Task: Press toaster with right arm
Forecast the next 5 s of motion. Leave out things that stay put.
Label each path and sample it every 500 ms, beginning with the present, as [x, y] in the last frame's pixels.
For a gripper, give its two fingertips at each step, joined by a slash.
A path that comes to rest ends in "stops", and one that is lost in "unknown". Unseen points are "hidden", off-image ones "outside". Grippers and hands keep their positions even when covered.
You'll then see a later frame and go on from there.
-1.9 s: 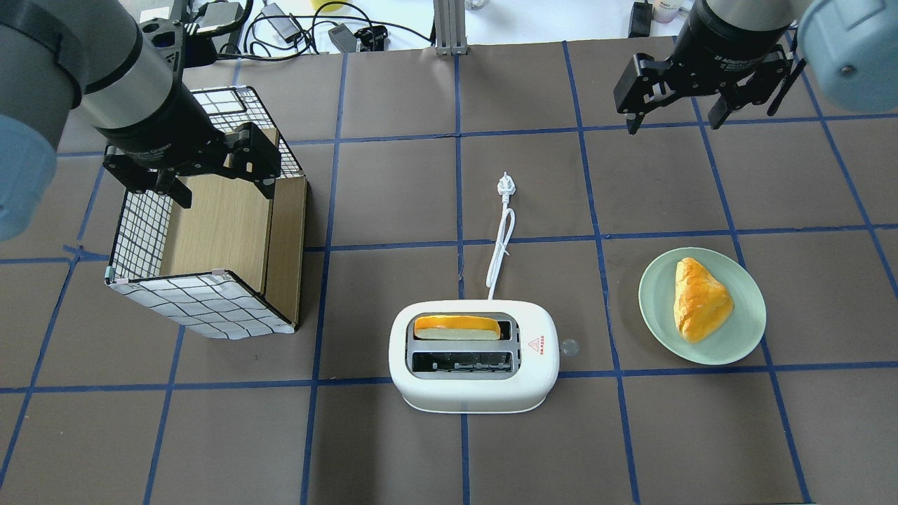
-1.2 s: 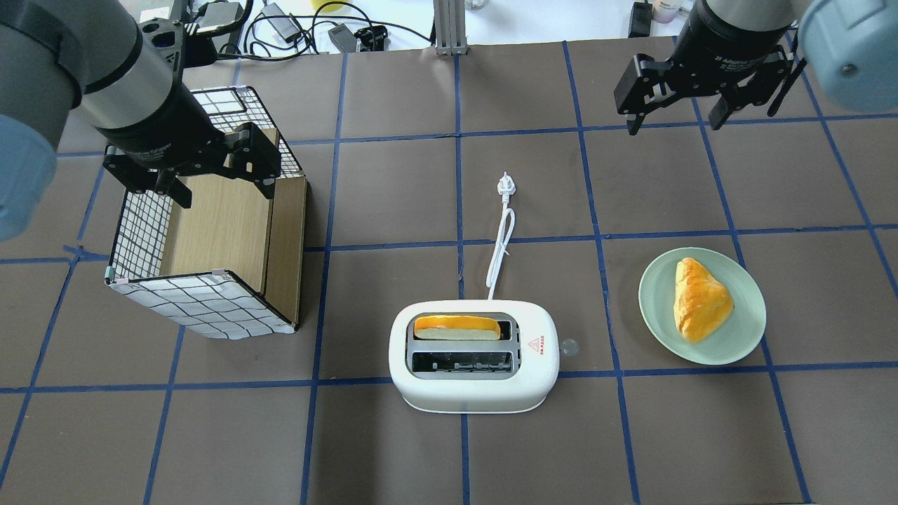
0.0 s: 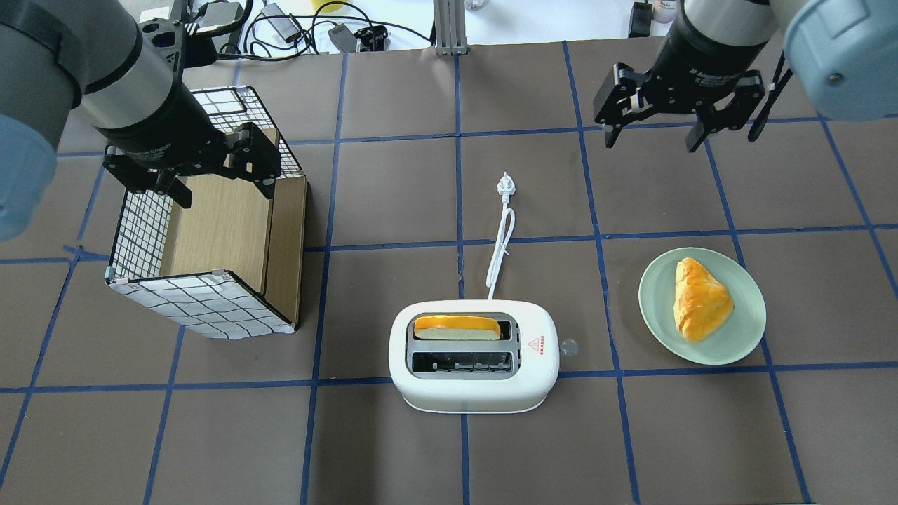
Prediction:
robot's right gripper: [603, 151]/[678, 157] [592, 246]/[663, 253] [604, 281]/[664, 285] [612, 319]/[625, 320] [592, 347]/[592, 347] [573, 350]/[573, 350] [571, 350]/[571, 350] [570, 348]/[570, 348] [568, 354]/[569, 354] [566, 358]/[567, 359] [565, 361]/[565, 361]

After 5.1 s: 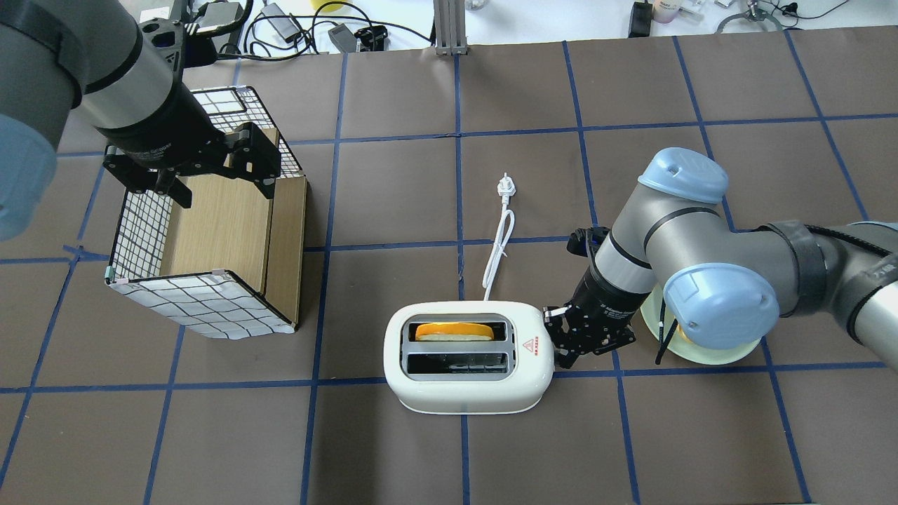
robot's right gripper: [565, 362]/[565, 362] [570, 347]/[570, 347] [577, 312]/[577, 312] [601, 268]/[606, 268] [599, 198]/[660, 203] [617, 153]/[692, 149] [623, 133]/[701, 128] [615, 136]/[692, 138] [637, 124]/[714, 115] [635, 108]/[710, 98] [638, 108]/[713, 100]

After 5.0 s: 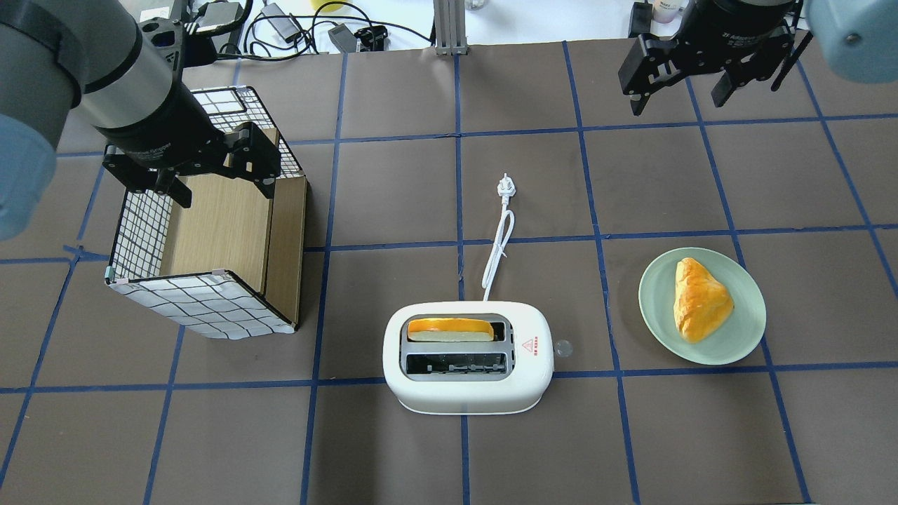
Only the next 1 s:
robot's right gripper: [638, 108]/[713, 101] [639, 110]/[714, 102] [634, 129]/[709, 125]

